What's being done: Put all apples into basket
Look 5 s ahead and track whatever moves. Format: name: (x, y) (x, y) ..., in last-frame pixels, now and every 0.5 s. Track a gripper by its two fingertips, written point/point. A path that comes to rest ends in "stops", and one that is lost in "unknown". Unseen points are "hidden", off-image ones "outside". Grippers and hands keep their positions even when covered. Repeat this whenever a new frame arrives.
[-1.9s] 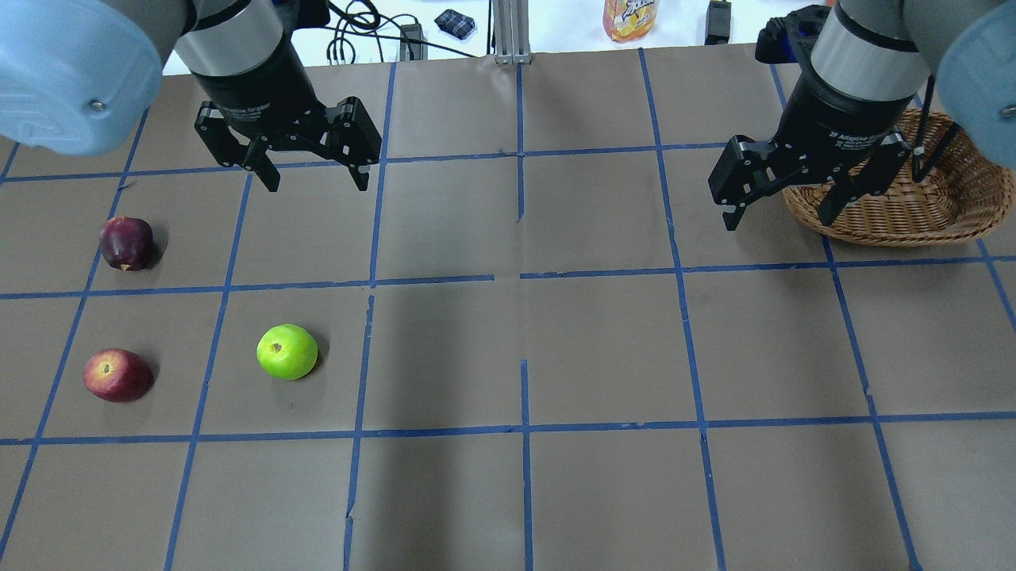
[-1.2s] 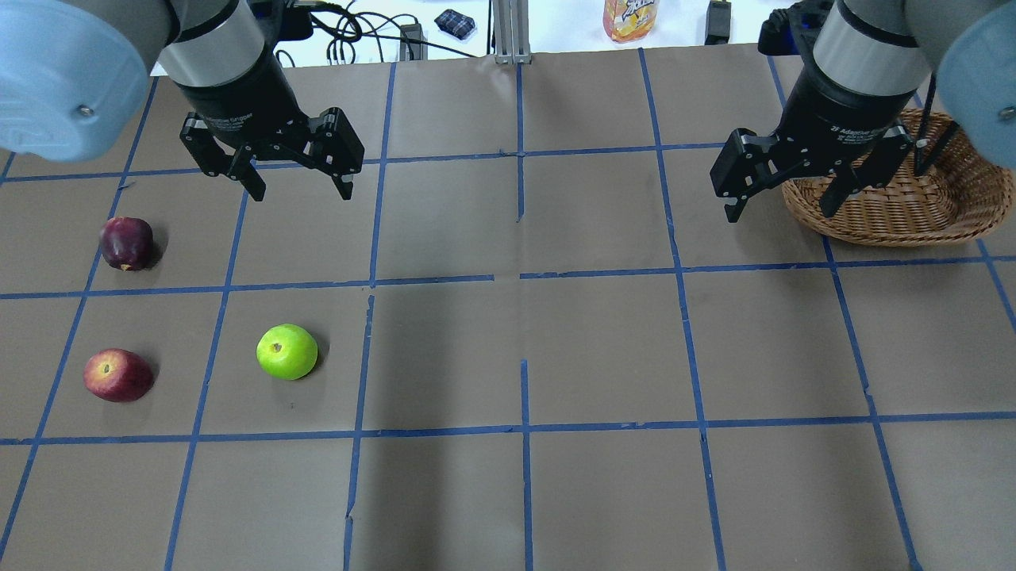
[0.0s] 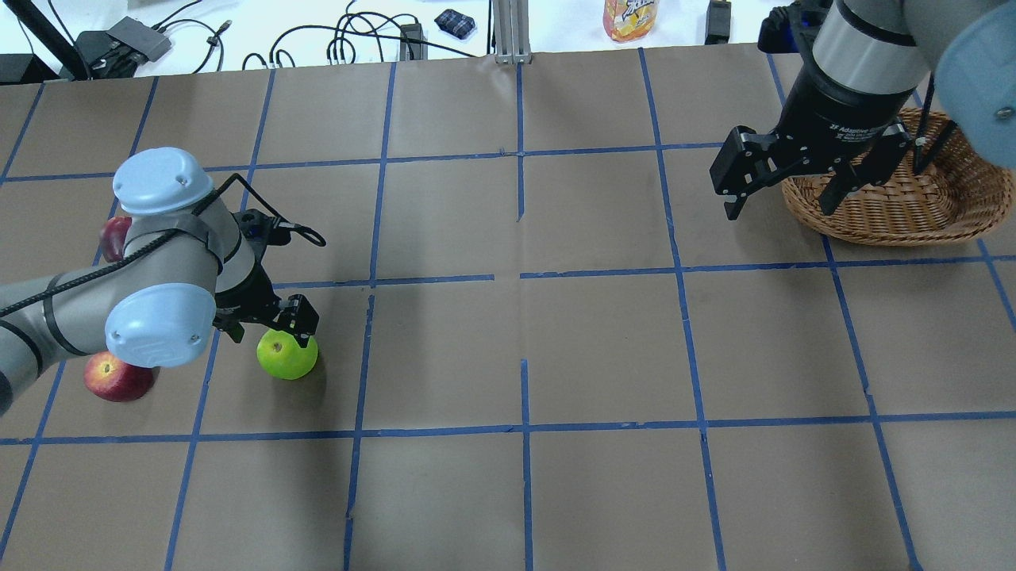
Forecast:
green apple: (287, 352) (289, 351) (315, 317) (431, 276) (508, 262) (521, 260) (521, 260) (521, 260) (521, 260) (521, 260) (528, 249)
robot's left gripper: (250, 345)/(308, 350) (259, 352)/(313, 357) (292, 312)/(341, 306) (421, 280)/(467, 265) (493, 274)/(539, 258) (427, 249)/(485, 238) (242, 216)/(307, 216) (117, 219)/(178, 225) (80, 205)/(134, 222) (72, 216)/(122, 232) (88, 221)/(134, 235)
robot's right gripper: (732, 214)/(819, 209) (731, 214)/(818, 210) (733, 216)/(820, 211) (731, 221)/(816, 217) (723, 220)/(806, 216) (709, 226)/(787, 225) (627, 210)/(698, 217) (548, 223)/(611, 233) (511, 237)/(569, 248) (500, 248)/(556, 259) (495, 258)/(549, 269)

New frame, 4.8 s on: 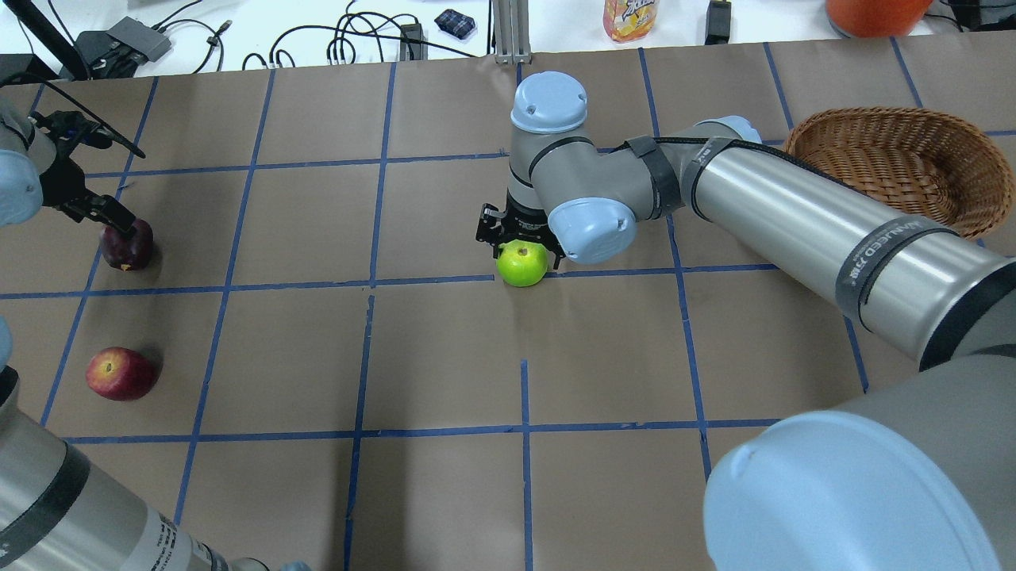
green apple: (521, 260) (536, 237) (551, 213) (588, 182) (719, 146) (850, 141) (907, 155) (937, 166) stops
dark purple apple: (127, 243) (123, 243) (119, 244) (116, 244) (118, 245) (129, 243) (223, 228) (370, 231) (481, 260) (522, 280) (530, 278)
robot's left gripper: (81, 218)/(129, 233) (93, 227)/(138, 240) (98, 236)/(141, 247) (97, 236)/(137, 246) (97, 234)/(136, 244) (103, 231)/(140, 241) (190, 219)/(234, 222) (345, 219)/(394, 216) (467, 262)/(515, 255) (493, 277)/(543, 269) (421, 254)/(482, 244)
robot's right gripper: (500, 254)/(554, 265) (493, 261)/(546, 272) (500, 242)/(548, 253) (567, 176)/(619, 186) (720, 135)/(774, 138) (822, 144)/(874, 139) (881, 159)/(931, 150) (923, 174)/(971, 163) (919, 178)/(971, 167) (907, 161)/(962, 150) (800, 137)/(861, 132)

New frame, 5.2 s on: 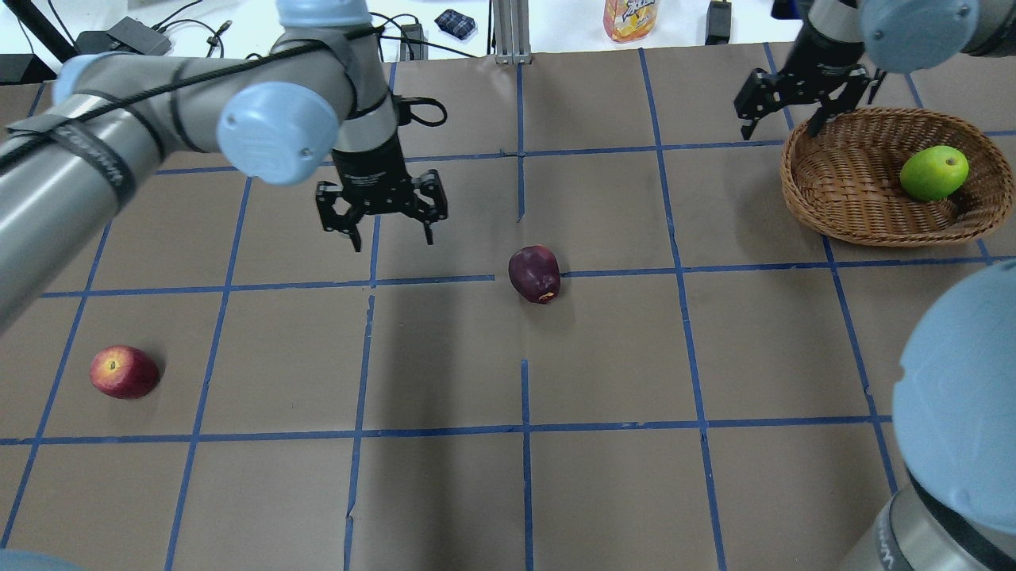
dark purple apple: (533, 274) (533, 274) (533, 274) (533, 274) (533, 274) (533, 268) (571, 221) (736, 161) (831, 152) (868, 168) (882, 183)
red apple: (125, 371) (125, 371) (128, 370) (129, 370) (129, 370) (125, 369) (124, 357) (198, 307) (310, 284) (431, 282) (504, 279)
robot's left gripper: (362, 248)/(427, 241) (186, 261)/(253, 261) (94, 303)/(151, 311) (93, 336)/(144, 352) (98, 353)/(147, 369) (107, 361)/(155, 377) (111, 353)/(151, 365) (164, 297)/(210, 304) (314, 275)/(361, 269) (442, 275)/(486, 264) (484, 285)/(526, 271)
robot's right gripper: (746, 135)/(808, 133) (604, 159)/(666, 160) (526, 208)/(585, 203) (498, 252)/(555, 243) (501, 271)/(555, 261) (507, 274)/(551, 265) (544, 214)/(592, 211) (723, 135)/(776, 141) (846, 148)/(900, 147) (865, 163)/(915, 160) (856, 170)/(912, 167)

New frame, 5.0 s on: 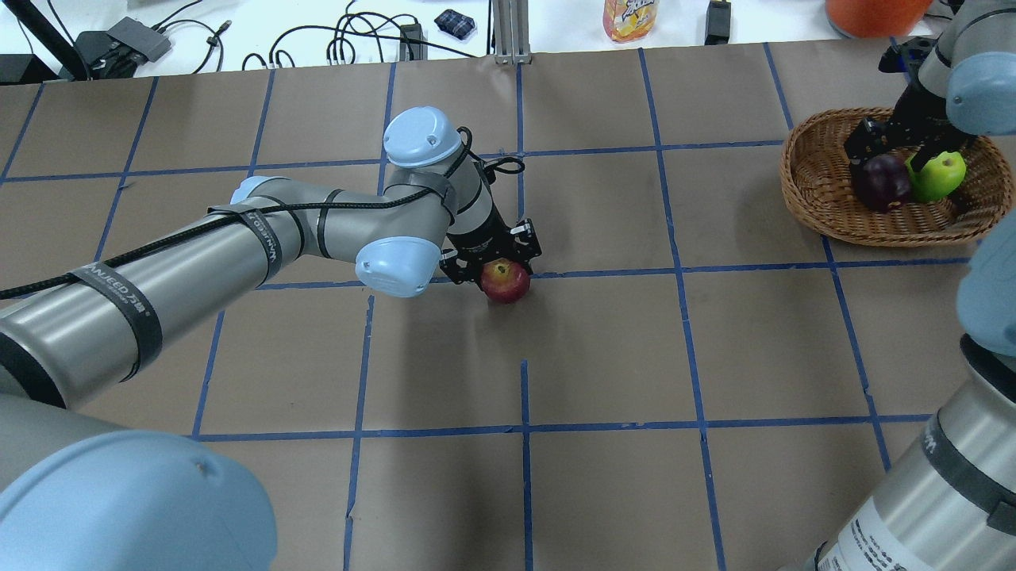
red apple: (505, 279) (511, 274) (511, 274) (511, 274) (511, 274) (511, 274) (518, 266) (541, 236) (564, 206) (658, 168) (801, 159)
robot's left gripper: (485, 284)/(526, 269) (475, 271)/(528, 251) (420, 273)/(483, 256) (311, 262)/(388, 255) (232, 235)/(313, 238) (232, 208)/(312, 212) stops
robot's right gripper: (856, 170)/(913, 167) (856, 148)/(918, 144) (714, 141)/(778, 140) (581, 176)/(643, 184) (499, 212)/(554, 228) (487, 244)/(539, 260) (488, 268)/(539, 285) (490, 266)/(532, 280) (546, 201)/(590, 216) (668, 163)/(716, 172) (774, 161)/(825, 162)

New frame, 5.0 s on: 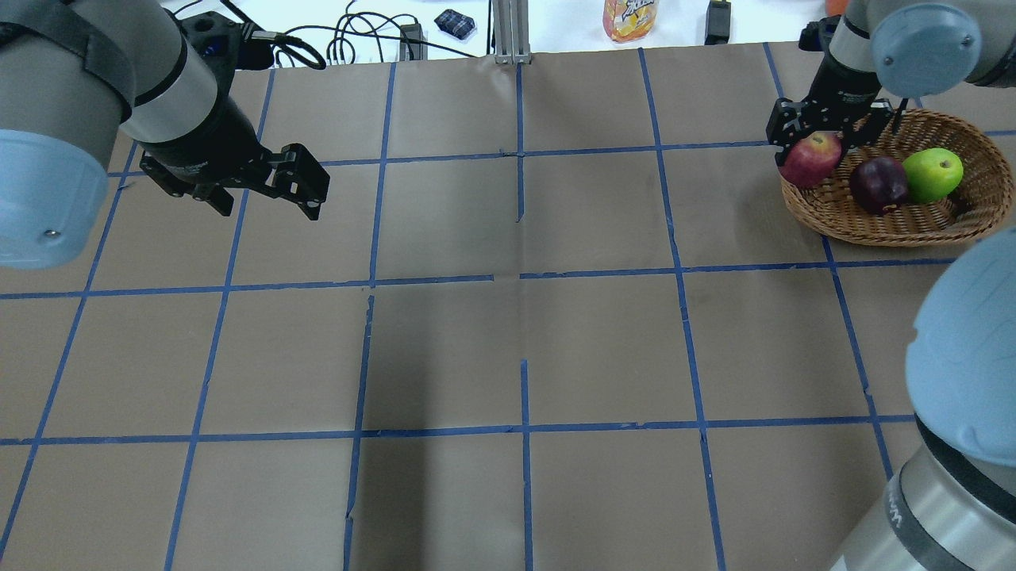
red apple: (811, 159) (839, 162) (846, 176) (836, 188) stops
robot's right gripper: (780, 161)/(830, 162) (820, 167)/(871, 166) (816, 181)/(865, 180) (813, 182)/(870, 179) (829, 171)/(892, 167) (792, 158)/(866, 155) (717, 195)/(798, 198) (722, 220)/(810, 223) (728, 215)/(820, 219) (722, 219)/(810, 220) (720, 214)/(809, 215)

